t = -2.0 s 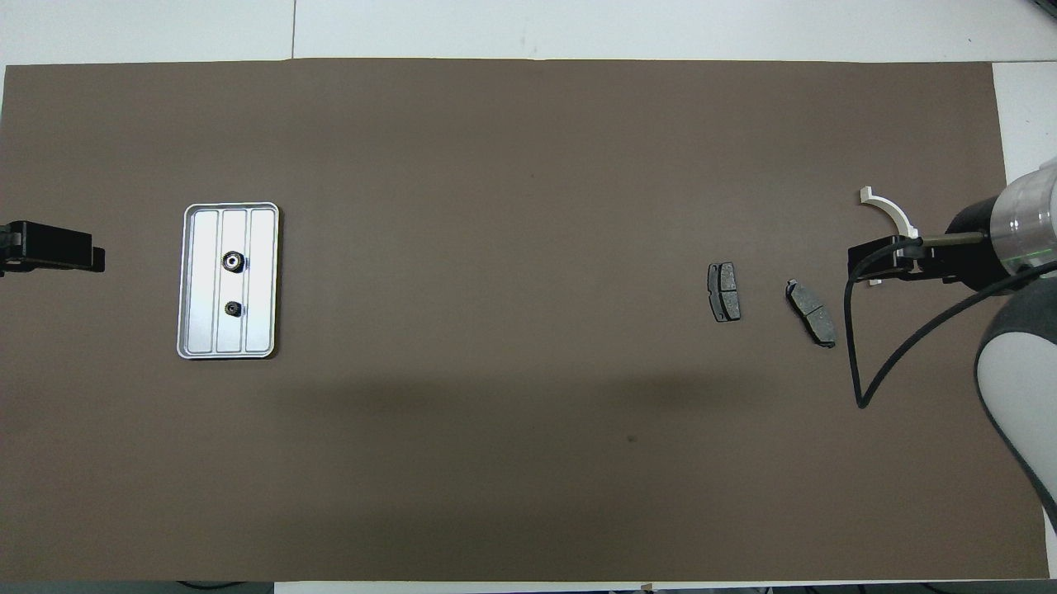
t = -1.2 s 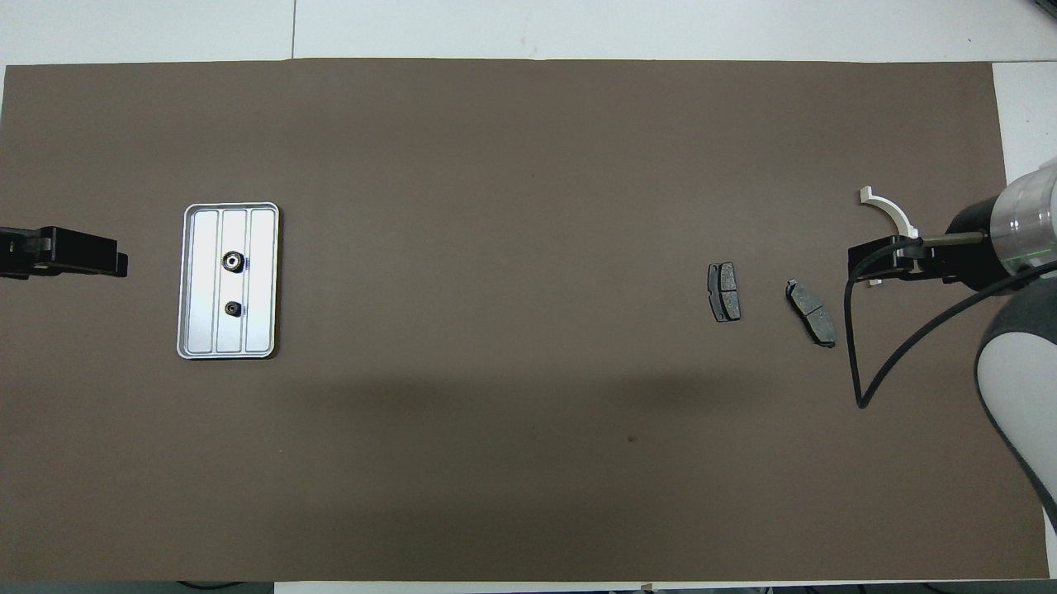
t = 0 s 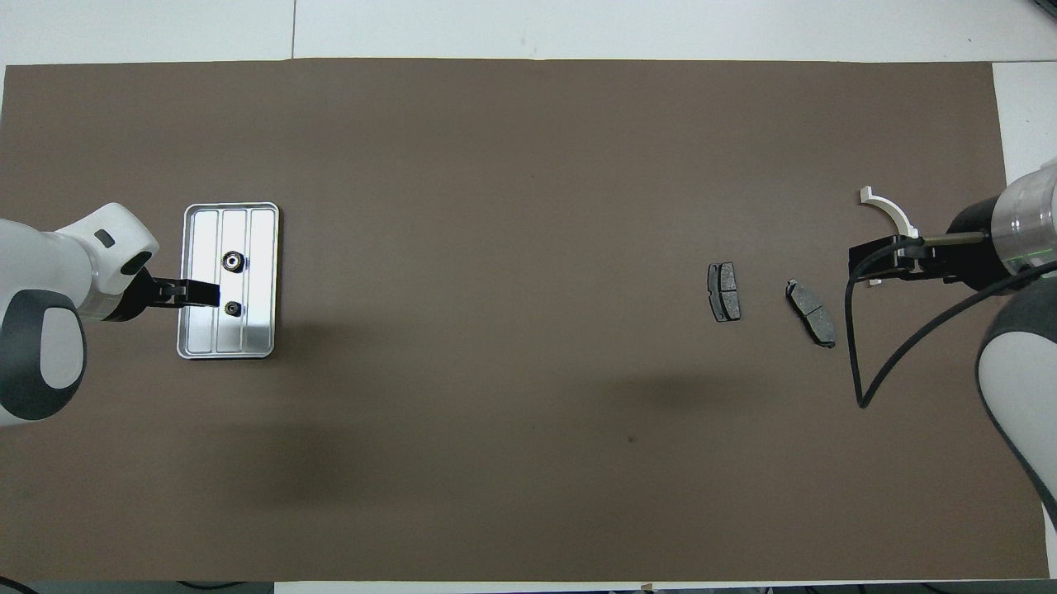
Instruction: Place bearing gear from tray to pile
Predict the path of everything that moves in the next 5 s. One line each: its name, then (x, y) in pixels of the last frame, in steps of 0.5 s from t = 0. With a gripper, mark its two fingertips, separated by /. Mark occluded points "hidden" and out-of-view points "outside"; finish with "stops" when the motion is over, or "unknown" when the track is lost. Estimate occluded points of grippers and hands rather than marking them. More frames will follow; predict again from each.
small black bearing gear: (233, 309) (233, 309) (233, 309) (233, 309) (257, 299) (295, 284) (330, 271) hidden hidden (469, 312) (469, 312)
robot's left gripper: (210, 297)/(147, 297) (237, 296)/(178, 296) (249, 297)/(192, 297) (254, 305)/(200, 304) (237, 301)/(212, 301) (230, 295)/(215, 295) (352, 273)/(336, 278) (467, 304)/(454, 310) (471, 302)/(455, 310) (463, 277)/(414, 302) (264, 242)/(202, 255)
robot's right gripper: (944, 272)/(856, 271) (950, 272)/(862, 270) (960, 272)/(872, 269) (949, 266)/(862, 264) (861, 249)/(789, 244) (828, 242)/(761, 236) (829, 241)/(761, 235) (829, 241)/(761, 235) (823, 242)/(755, 236) (759, 260)/(693, 245) (659, 298)/(596, 276)

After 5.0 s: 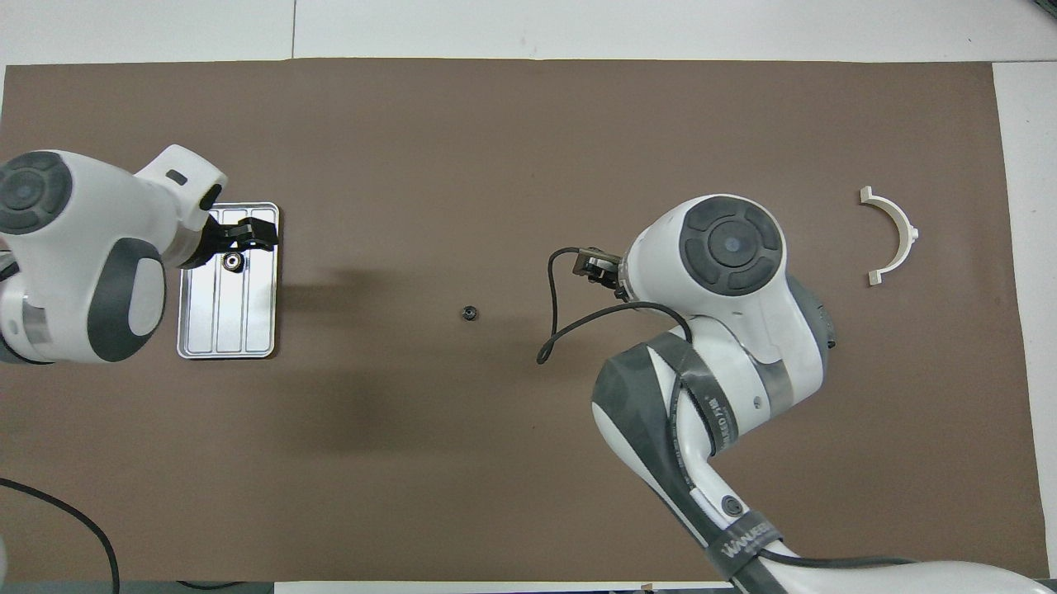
larger bearing gear with silver centre: (233, 261) (233, 261) (233, 261) (233, 261) (233, 261) (230, 259) (217, 251) (192, 238) (244, 235) (391, 263) hidden
robot's left gripper: (266, 242)/(204, 255) (225, 261)/(170, 270) (239, 258)/(186, 266) (253, 259)/(202, 266) (253, 261)/(207, 267) (239, 263)/(219, 266) (221, 250)/(200, 253) (205, 241)/(182, 244) (295, 242)/(272, 247) (458, 299)/(436, 307) (496, 315)/(475, 322)
robot's right gripper: (661, 298)/(598, 275) (575, 306)/(517, 278) (505, 315)/(454, 287) (494, 320)/(445, 294) (491, 320)/(449, 299) (480, 323)/(453, 309) (474, 317)/(462, 311) (497, 306)/(484, 299) (632, 232)/(615, 228) (823, 176)/(806, 179) (836, 190)/(822, 193)

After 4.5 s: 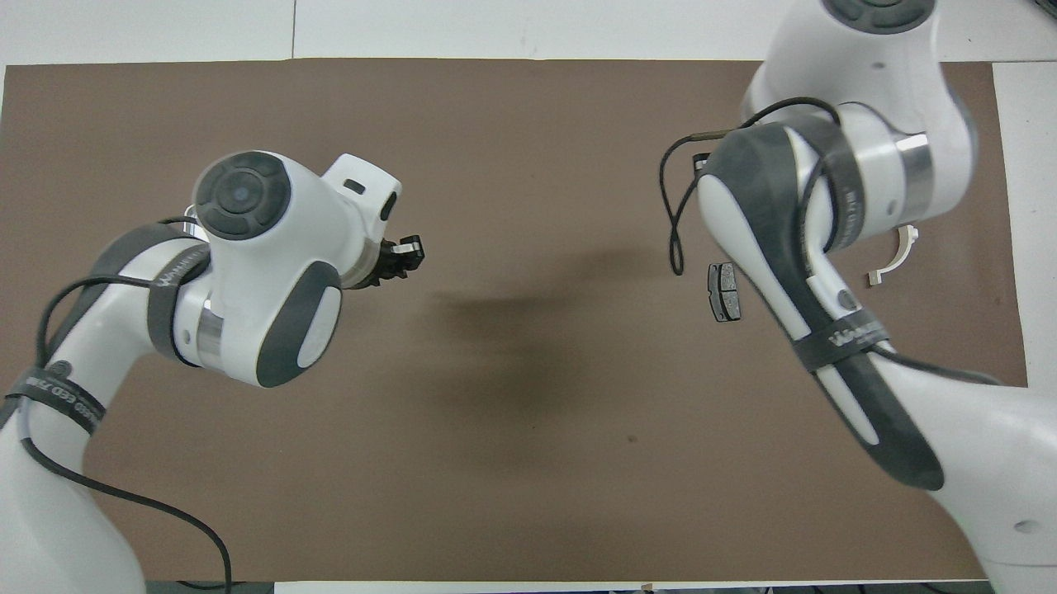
larger bearing gear with silver centre: (398, 264) hidden hidden hidden hidden hidden (496, 320) (496, 320) (496, 320) hidden hidden
robot's left gripper: (462, 302)/(440, 309) (496, 315)/(476, 322) (500, 313)/(480, 320) (500, 316)/(481, 323) (504, 320)/(485, 327) (515, 308)/(464, 326) (366, 244)/(304, 260) (175, 223)/(103, 241) (118, 254)/(37, 273) (110, 281)/(22, 296) (100, 286)/(7, 300)
robot's right gripper: (827, 175)/(810, 178) (835, 191)/(821, 194) (823, 191)/(809, 193) (825, 190)/(805, 194) (837, 177)/(780, 192) (813, 191)/(747, 201) (755, 220)/(685, 217) (632, 284)/(569, 258) (558, 336)/(503, 307) (522, 343)/(473, 315) (522, 330)/(473, 303)

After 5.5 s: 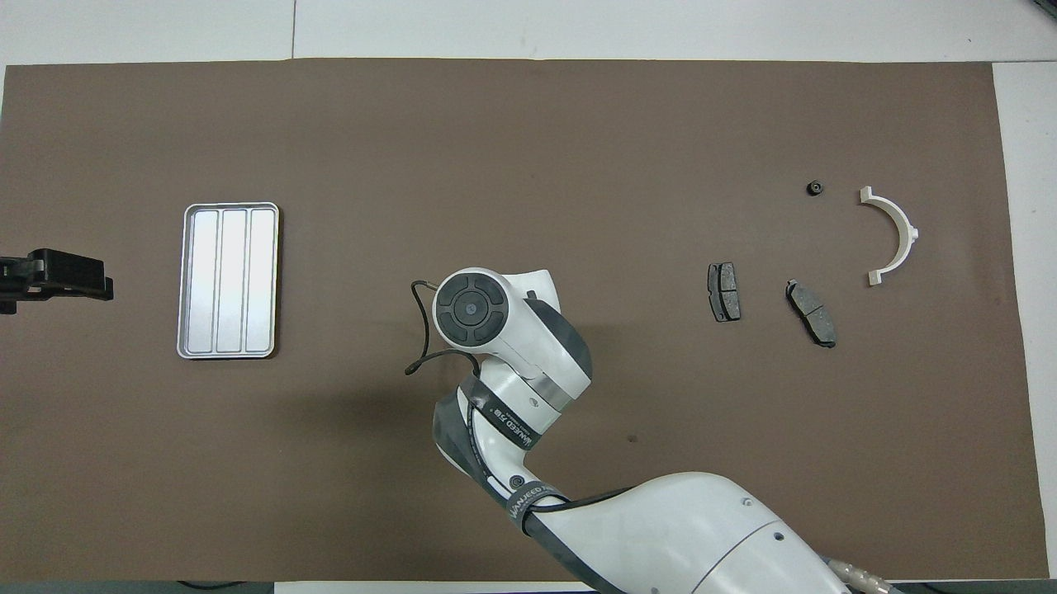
robot's left gripper: (100, 288)/(8, 302) (97, 293)/(4, 307) (86, 293)/outside stops
robot's right gripper: (513, 322)/(480, 304) (507, 316)/(489, 306) (603, 253)/(581, 246) (772, 192)/(747, 194) (784, 198)/(762, 201) (778, 199)/(757, 203) (793, 193)/(742, 200) (815, 176)/(754, 185) (847, 189)/(779, 197) (958, 268)/(867, 277) (975, 305)/(881, 314)

